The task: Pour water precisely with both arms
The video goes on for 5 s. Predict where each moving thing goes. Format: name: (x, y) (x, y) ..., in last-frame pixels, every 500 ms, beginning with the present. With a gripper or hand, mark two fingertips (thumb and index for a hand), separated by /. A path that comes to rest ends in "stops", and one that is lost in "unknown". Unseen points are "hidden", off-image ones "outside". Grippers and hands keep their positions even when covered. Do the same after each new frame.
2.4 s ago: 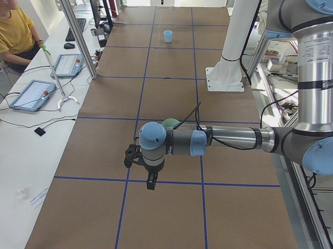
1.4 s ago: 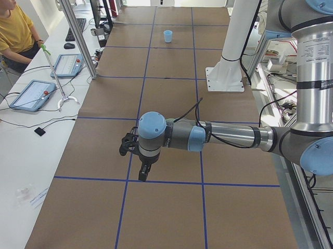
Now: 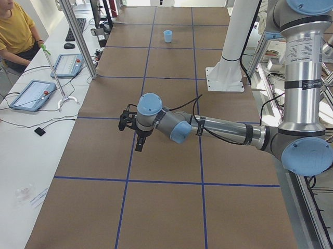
green bowl: hidden hidden (171, 128) (172, 127) (173, 126) (174, 126) hidden hidden (155, 76) (157, 74) (160, 73)
robot's left gripper: (139, 148)/(144, 132) (147, 139)/(150, 125) (156, 135)/(160, 122) (166, 136)/(170, 125) (169, 140)/(172, 131) (173, 134)/(173, 133) (171, 122)/(171, 122) (159, 101)/(159, 101) (154, 84)/(154, 84) (159, 77)/(159, 76) (160, 79)/(160, 77)

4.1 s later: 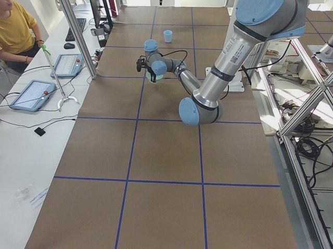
hand on the right: (40, 46)/(42, 46) (40, 46)/(42, 46) (40, 46)/(42, 46) (40, 45)/(43, 45) (41, 44)/(44, 44) (43, 39)/(46, 40) (59, 16)/(62, 16) (51, 21)/(54, 22) (37, 32)/(40, 36) (34, 33)/(36, 38) (32, 33)/(35, 38)
robot's left gripper: (155, 83)/(155, 82) (160, 77)/(160, 76) (159, 80)/(160, 76) (148, 83)/(150, 74) (137, 103)/(141, 91) (137, 148)/(144, 133) (149, 174)/(156, 157) stops
robot's right gripper: (162, 7)/(162, 3) (161, 7)/(161, 3) (161, 6)/(161, 3) (161, 7)/(161, 4) (163, 8)/(163, 5) (164, 12)/(166, 9) (167, 27)/(171, 23) (170, 35)/(175, 29) (169, 36)/(175, 30) (170, 39)/(176, 33) (170, 40)/(177, 35)

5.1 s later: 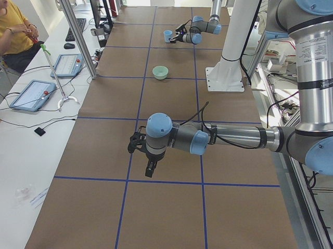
light blue cup: (168, 36) (167, 36) (167, 36) (166, 35) (166, 34) (165, 32) (164, 29) (162, 29) (160, 33) (159, 37) (161, 42)
hand on the left: (26, 26)/(30, 31) (26, 26)/(31, 30) (27, 26)/(31, 30) (27, 26)/(32, 30) (27, 26)/(32, 30) (27, 25)/(31, 29) (24, 24)/(28, 28) (23, 25)/(27, 29) (22, 29)/(27, 32) (22, 33)/(27, 35) (21, 35)/(26, 37)
hand on the right: (32, 33)/(34, 38) (32, 33)/(35, 38) (32, 33)/(35, 38) (32, 33)/(35, 38) (32, 32)/(35, 38) (32, 31)/(34, 37) (31, 30)/(33, 36) (29, 26)/(30, 30) (27, 19)/(25, 19) (25, 12)/(21, 9) (24, 8)/(19, 3)
robot's right gripper: (170, 40)/(177, 35) (168, 39)/(175, 34) (164, 39)/(171, 35) (164, 39)/(171, 34) (164, 38)/(170, 33) (163, 35)/(168, 31) (162, 31)/(167, 28) (160, 32)/(164, 28) (157, 38)/(160, 33) (156, 42)/(158, 37) (159, 47)/(159, 42)

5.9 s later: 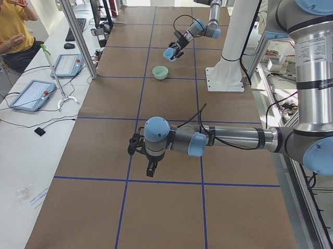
light blue cup: (170, 54) (167, 55) (165, 57) (164, 58) stops
hand on the left: (20, 34)/(25, 36) (18, 28)/(23, 29) (16, 21)/(22, 22) (17, 20)/(23, 20) (19, 21)/(25, 24) (21, 23)/(26, 26) (18, 23)/(23, 25) (15, 23)/(19, 25) (12, 23)/(16, 24) stops
hand on the right: (23, 5)/(19, 1) (24, 12)/(20, 9) (25, 19)/(22, 16) (26, 22)/(24, 22) (27, 23)/(27, 26) (28, 23)/(29, 28) (27, 18)/(26, 20) (25, 13)/(22, 11) (24, 8)/(19, 3) stops
robot's right gripper: (171, 60)/(167, 54) (171, 62)/(166, 56) (168, 63)/(163, 57) (165, 65)/(160, 59) (165, 66)/(160, 60) (167, 66)/(162, 60) stops

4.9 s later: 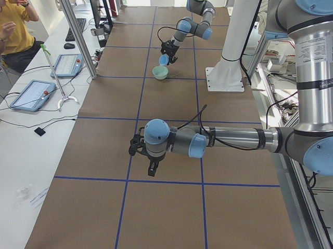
light blue cup: (164, 60) (163, 59) (162, 59) (158, 53) (154, 47) (152, 41) (152, 34) (153, 27) (154, 25) (155, 26) (156, 27)
hand on the left: (11, 23)/(16, 24) (10, 20)/(15, 22) (10, 18)/(15, 20) (14, 20)/(19, 22) (18, 21)/(23, 25) (21, 23)/(26, 26) (24, 24)/(28, 28) (26, 25)/(31, 29) (27, 26)/(32, 30) (29, 28)/(34, 31) (32, 31)/(36, 34)
hand on the right: (23, 5)/(19, 1) (23, 9)/(19, 5) (24, 13)/(20, 10) (26, 18)/(24, 18) (27, 23)/(27, 26) (28, 26)/(30, 32) (29, 27)/(31, 32) (30, 28)/(32, 33) (31, 28)/(33, 34) (37, 22)/(40, 25) (44, 11)/(49, 10)
robot's right gripper: (168, 66)/(162, 60) (167, 66)/(162, 60) (166, 65)/(160, 60) (162, 63)/(158, 58) (154, 54)/(153, 49) (149, 44)/(150, 40) (148, 35)/(151, 31) (150, 29)/(154, 25) (152, 29)/(156, 25) (153, 29)/(157, 25) (155, 31)/(159, 27)

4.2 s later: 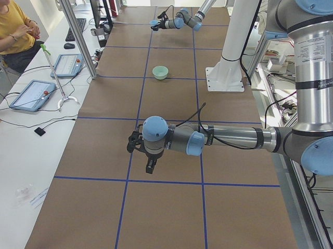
hand on the left: (27, 26)/(32, 30) (30, 29)/(35, 32) (32, 31)/(36, 34) outside outside outside outside outside outside outside outside
hand on the right: (32, 29)/(34, 34) (39, 18)/(43, 19) (44, 15)/(48, 14) (43, 24)/(47, 24) (41, 33)/(46, 34) (41, 39)/(45, 40) (41, 42)/(44, 43) (42, 41)/(45, 43) (43, 40)/(46, 41) (41, 43)/(44, 43) (41, 44)/(43, 45)
robot's left gripper: (151, 169)/(157, 152) (151, 169)/(157, 151) (150, 169)/(156, 151) (150, 168)/(156, 151) (149, 167)/(155, 150) (149, 166)/(155, 149) (148, 166)/(154, 149) (148, 166)/(154, 149) (147, 166)/(154, 148) (143, 161)/(149, 143) (131, 142)/(136, 125)
robot's right gripper: (152, 29)/(156, 25) (154, 30)/(158, 26) (155, 32)/(159, 27) (155, 33)/(160, 27) (155, 31)/(160, 25) (154, 29)/(160, 23) (154, 25)/(159, 19) (152, 20)/(157, 13) (150, 16)/(154, 8) (151, 5)/outside outside

